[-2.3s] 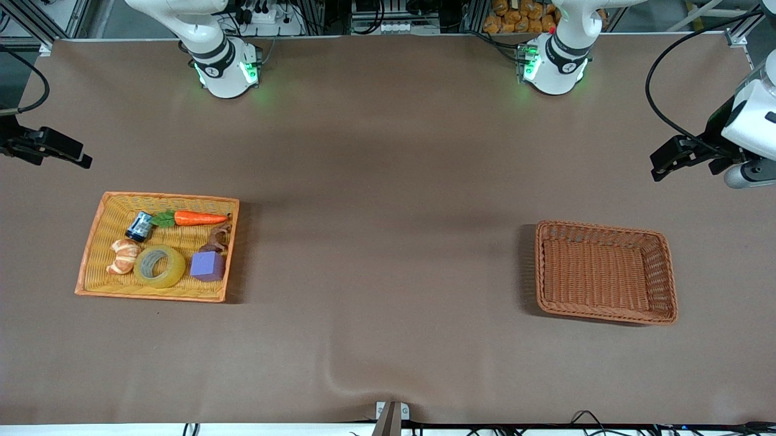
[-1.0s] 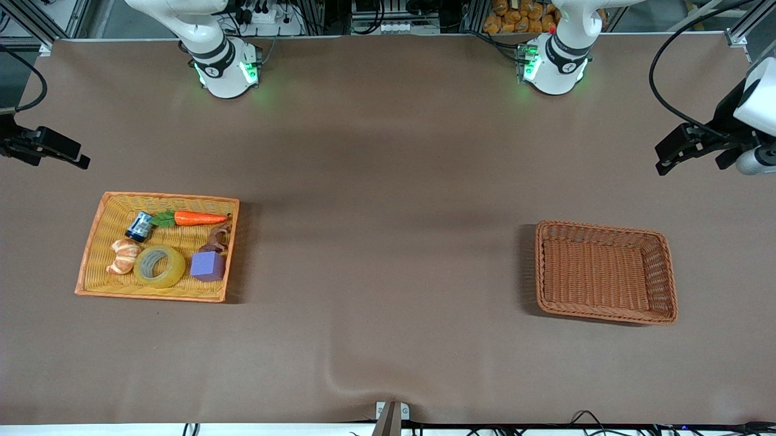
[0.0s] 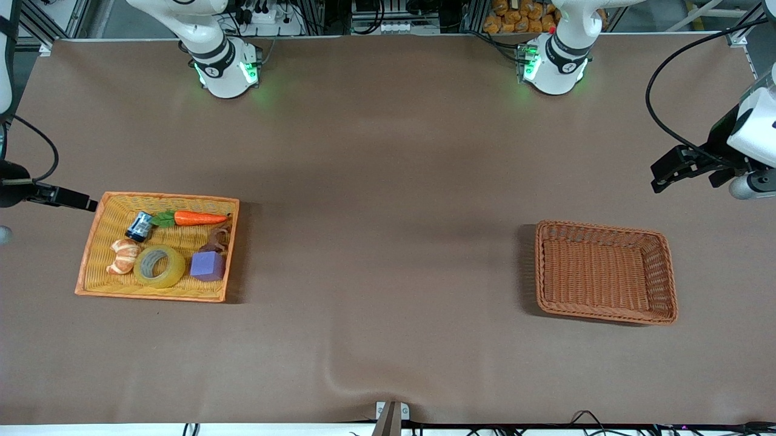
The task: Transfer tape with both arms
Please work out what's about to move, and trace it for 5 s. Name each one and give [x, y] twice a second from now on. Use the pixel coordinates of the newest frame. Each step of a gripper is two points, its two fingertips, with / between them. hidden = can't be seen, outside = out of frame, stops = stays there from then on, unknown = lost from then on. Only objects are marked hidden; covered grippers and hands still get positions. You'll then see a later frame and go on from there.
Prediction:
yellow tape roll: [160, 266] [160, 266] [160, 266] [160, 266] [160, 266] [160, 266] [160, 266] [155, 268] [139, 271] [201, 267] [326, 223]
robot's left gripper: [657, 189]/[710, 183] [653, 189]/[706, 183] [620, 173]/[673, 172] [630, 167]/[684, 166] [659, 172]/[712, 167] [664, 172]/[718, 166] [672, 167]/[725, 160] [670, 167]/[722, 160] [663, 164]/[716, 158] [651, 170]/[703, 165] [635, 192]/[686, 189]
robot's right gripper: [55, 201]/[94, 207] [96, 234]/[132, 239] [117, 253]/[152, 255] [149, 264]/[182, 264] [149, 263]/[181, 261] [156, 263]/[187, 261] [163, 262]/[185, 260] [169, 262]/[176, 262] [156, 270]/[164, 270] [206, 275]/[213, 278] [333, 227]/[341, 230]

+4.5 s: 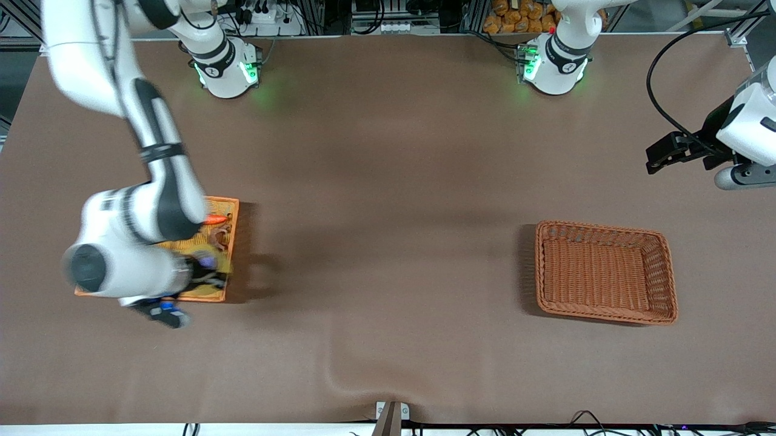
yellow tape roll: [206, 266] [329, 222] [363, 213] [377, 210] [377, 210] [377, 210] [377, 210] [406, 220] [442, 232] [548, 253] [597, 270]
robot's left gripper: [651, 170]/[703, 165] [629, 196]/[679, 194] [536, 227]/[580, 230] [498, 229]/[539, 226] [383, 197]/[418, 194] [375, 202]/[407, 197] [376, 209]/[406, 204] [388, 209]/[399, 207] [424, 224]/[432, 223] [582, 257]/[591, 257] [606, 271]/[619, 270]
robot's right gripper: [217, 273]/[224, 276] [343, 222]/[351, 225] [373, 205]/[389, 212] [271, 252]/[302, 265] [155, 256]/[189, 262] [100, 234]/[134, 237] [42, 152]/[85, 155] [19, 143]/[65, 146] [31, 146]/[74, 147] stops

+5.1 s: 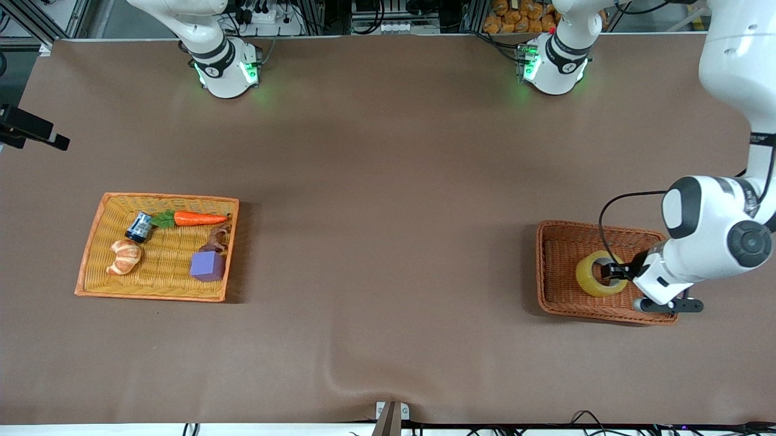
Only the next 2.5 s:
robot's left gripper: [605, 276]/[627, 276] [644, 265]/[692, 267] [639, 184]/[695, 188] [647, 178]/[704, 181] [652, 175]/[707, 178] [655, 162]/[711, 163]

